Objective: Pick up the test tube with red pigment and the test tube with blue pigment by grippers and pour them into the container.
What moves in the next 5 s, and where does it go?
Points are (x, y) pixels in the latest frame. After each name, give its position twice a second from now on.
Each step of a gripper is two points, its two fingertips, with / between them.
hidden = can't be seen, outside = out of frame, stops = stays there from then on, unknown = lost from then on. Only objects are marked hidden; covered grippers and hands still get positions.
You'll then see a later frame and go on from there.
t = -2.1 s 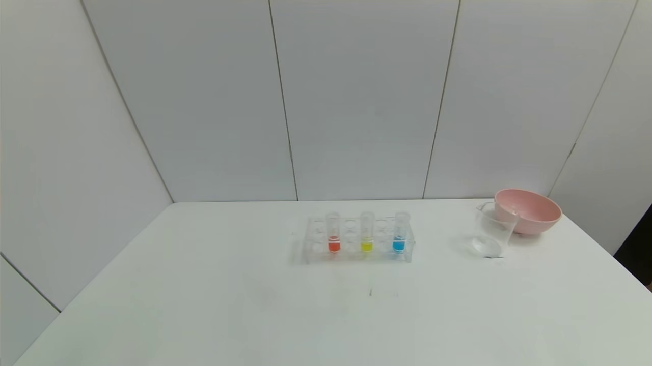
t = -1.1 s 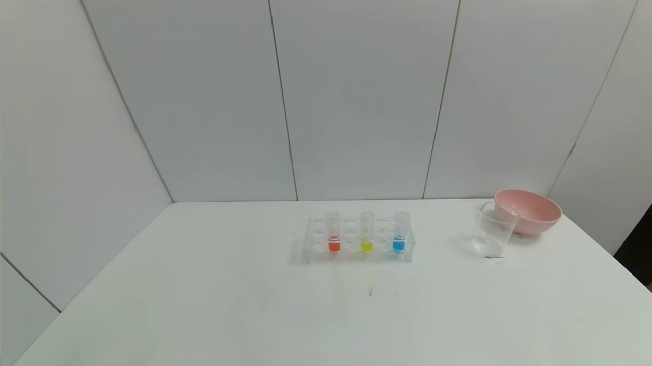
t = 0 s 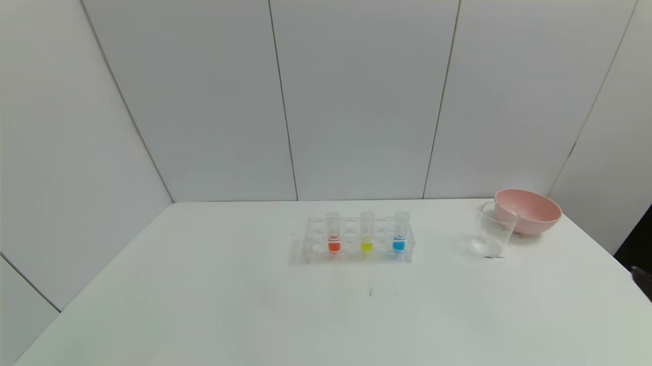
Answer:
robot's right gripper: (632, 271)/outside (468, 257)/(522, 249) (378, 271)/(428, 257) (332, 259)/(383, 247) (312, 245)/(359, 236) (311, 227)/(354, 222) (311, 221)/(352, 216) (314, 220)/(346, 216) (327, 214)/(339, 213) (325, 210)/(337, 209) (322, 192)/(335, 191)

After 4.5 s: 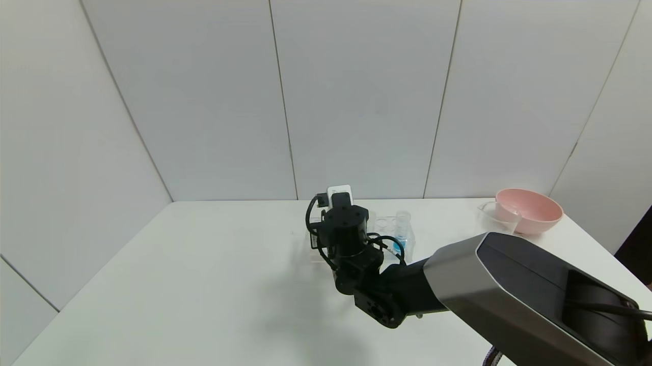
test tube with red pigment: hidden hidden hidden (374, 239) (460, 244) (522, 228) (567, 204) (557, 199) stops
robot's right gripper: (326, 211)/(338, 210) (322, 193)/(335, 192) (328, 189)/(341, 187) (352, 212)/(367, 208) (447, 225)/(459, 220) (548, 211)/(558, 207) (562, 183)/(571, 180) (541, 182)/(549, 179) (532, 179)/(540, 175) (533, 192)/(539, 185) (532, 197)/(535, 188)

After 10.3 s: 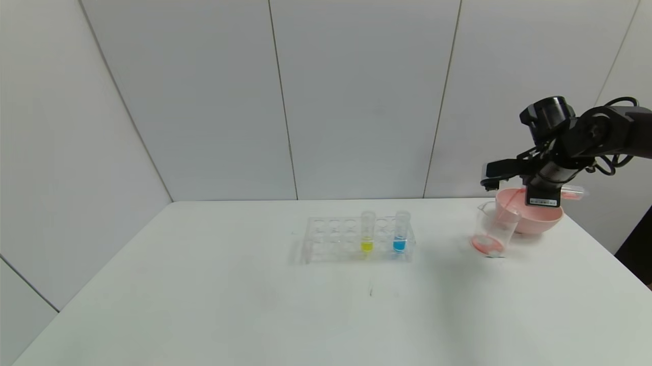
test tube with red pigment: (554, 190) (560, 188) (565, 186) (569, 185) (564, 179) (542, 169) (539, 164) (546, 165) (552, 168) (557, 172) (545, 185)
robot's right gripper: (530, 197)/(531, 185) (533, 195)/(533, 184) (539, 193)/(538, 181) (543, 195)/(542, 183) (541, 190)/(540, 177) (515, 168)/(523, 160) (522, 151)/(531, 147) (539, 146)/(550, 147) (553, 138)/(564, 138) (552, 154)/(563, 155) (541, 168)/(551, 168)

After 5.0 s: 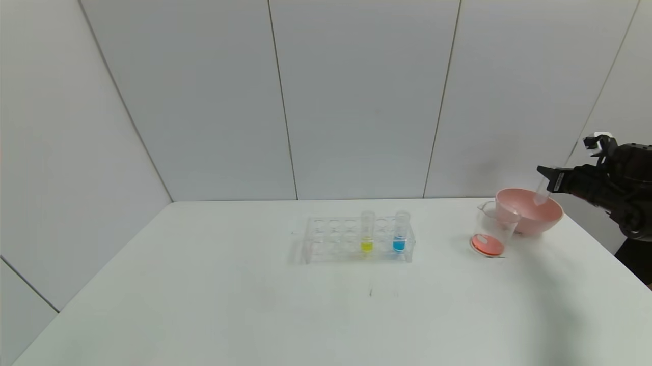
test tube with red pigment: (545, 185) (536, 208) stops
robot's right gripper: (541, 168)/(551, 168) (532, 175)/(552, 176) (532, 176)/(562, 177) (542, 197)/(579, 198) (529, 208)/(576, 209) (473, 223)/(525, 224) (423, 233)/(473, 232) (393, 228)/(438, 226) (382, 222)/(424, 220) (381, 222)/(423, 220) (385, 221)/(415, 219)

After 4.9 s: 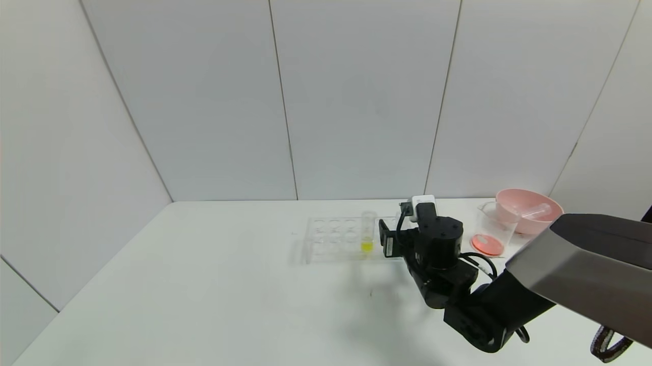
test tube with blue pigment: (400, 233) hidden hidden hidden hidden hidden (443, 213) (503, 231) (575, 224) (598, 205) (562, 199)
robot's right gripper: (384, 221)/(417, 219) (396, 220)/(407, 219) (396, 214)/(407, 214) (399, 192)/(410, 192) (399, 190)/(411, 189) (402, 188)/(414, 187) (426, 196)/(438, 194) (498, 217)/(509, 214) (587, 208)/(594, 206) (599, 188)/(606, 185) (557, 174)/(564, 172)

